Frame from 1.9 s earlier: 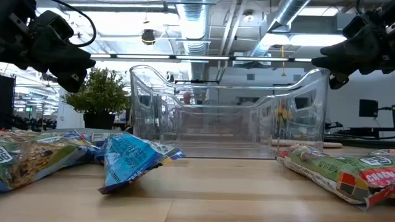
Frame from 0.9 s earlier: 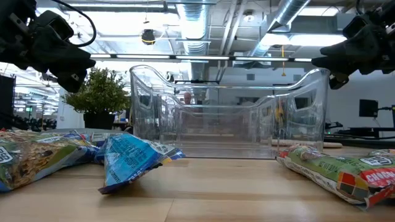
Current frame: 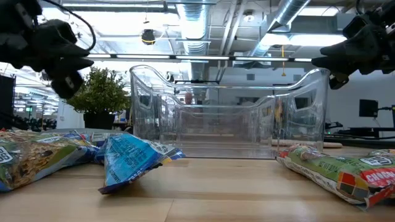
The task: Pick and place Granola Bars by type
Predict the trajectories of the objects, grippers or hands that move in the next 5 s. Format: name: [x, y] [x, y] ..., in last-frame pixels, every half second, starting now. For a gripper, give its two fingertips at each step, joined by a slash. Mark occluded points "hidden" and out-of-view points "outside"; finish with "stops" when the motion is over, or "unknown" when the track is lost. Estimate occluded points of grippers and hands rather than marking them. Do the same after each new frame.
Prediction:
green and blue granola bar: [85, 136] [85, 136] [85, 136] [85, 136] [85, 136] [85, 136] [85, 136] [86, 137] [86, 137] [89, 132] [95, 113]
robot's left gripper: [91, 63]/[87, 56] [93, 64]/[92, 57] [96, 34]/[93, 28] [121, 47]/[119, 45] [132, 34]/[130, 30] [106, 81]/[104, 77] [97, 119]/[88, 117] [97, 140]/[88, 142] [96, 144]/[88, 145] [93, 140]/[92, 140] [110, 110]/[110, 110]

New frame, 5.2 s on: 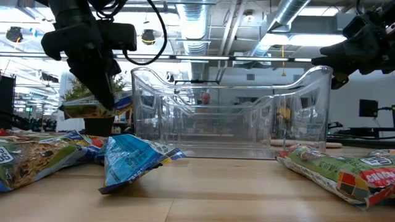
green and blue granola bar: [98, 106] [102, 96] [128, 52] [145, 14] [148, 14] [154, 25] [166, 31] [178, 36] [189, 53] [198, 76] [198, 93]
robot's left gripper: [111, 107]/[111, 107] [119, 94]/[119, 94] [137, 50]/[137, 50] [153, 4]/[153, 4] [154, 8]/[154, 8] [157, 23]/[157, 23] [165, 31]/[165, 31] [175, 36]/[175, 36] [196, 51]/[196, 51] [202, 79]/[202, 79] [203, 87]/[203, 87]

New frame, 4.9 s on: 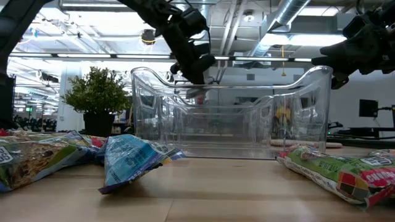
green and blue granola bar: [199, 91] [196, 102] [194, 112] [192, 120] [191, 126] [191, 131] stops
robot's left gripper: [203, 88]/[203, 88] [203, 89]/[203, 89] [194, 100]/[194, 100] [194, 111]/[194, 111] [192, 113]/[193, 112] [189, 114]/[193, 112] [199, 107]/[203, 105] [206, 78]/[209, 76] [225, 42]/[227, 39] [241, 23]/[243, 18] outside

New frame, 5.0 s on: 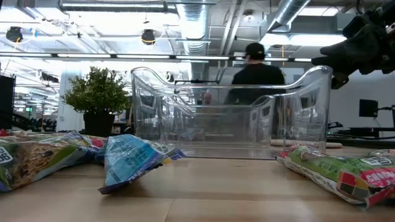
green and blue granola bar: [40, 160] [40, 160] [40, 160] [40, 160] [40, 160] [40, 160] [40, 159] [42, 157] [43, 155] [76, 104] [116, 40]
clear plastic bin: [231, 114] [231, 114] [231, 114] [231, 114] [231, 114] [232, 114] [233, 114] [238, 114] [243, 115] stops
robot's left gripper: outside outside outside [58, 8]/outside [58, 67]/[72, 63] [42, 110]/[67, 108] [28, 157]/[68, 159] [36, 163]/[70, 165] [47, 164]/[55, 164] [54, 108]/[59, 107] [118, 13]/[122, 10]

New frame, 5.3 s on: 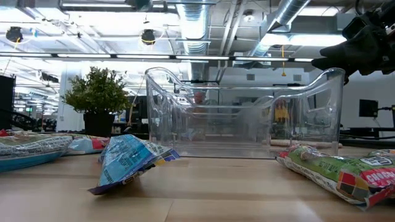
green and blue granola bar: [140, 2] [153, 9] [165, 15] [174, 23] [186, 37] [198, 59] [204, 81] [204, 101] [203, 113] [202, 120] [200, 126]
robot's left gripper: outside [162, 0]/outside [166, 18]/[168, 17] [173, 25]/[175, 24] [185, 37]/[186, 36] [201, 63]/[202, 62] [205, 78]/[206, 77] [207, 102]/[208, 101] [203, 107]/[204, 107] stops

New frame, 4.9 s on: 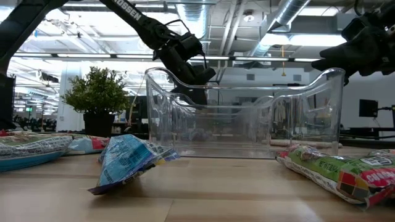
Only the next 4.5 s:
green and blue granola bar: [201, 125] [200, 131] stops
robot's left gripper: [201, 109]/[206, 107] [203, 103]/[207, 102] [207, 69]/[211, 66] [196, 26]/[199, 22] [196, 21]/[199, 17] outside outside outside outside outside

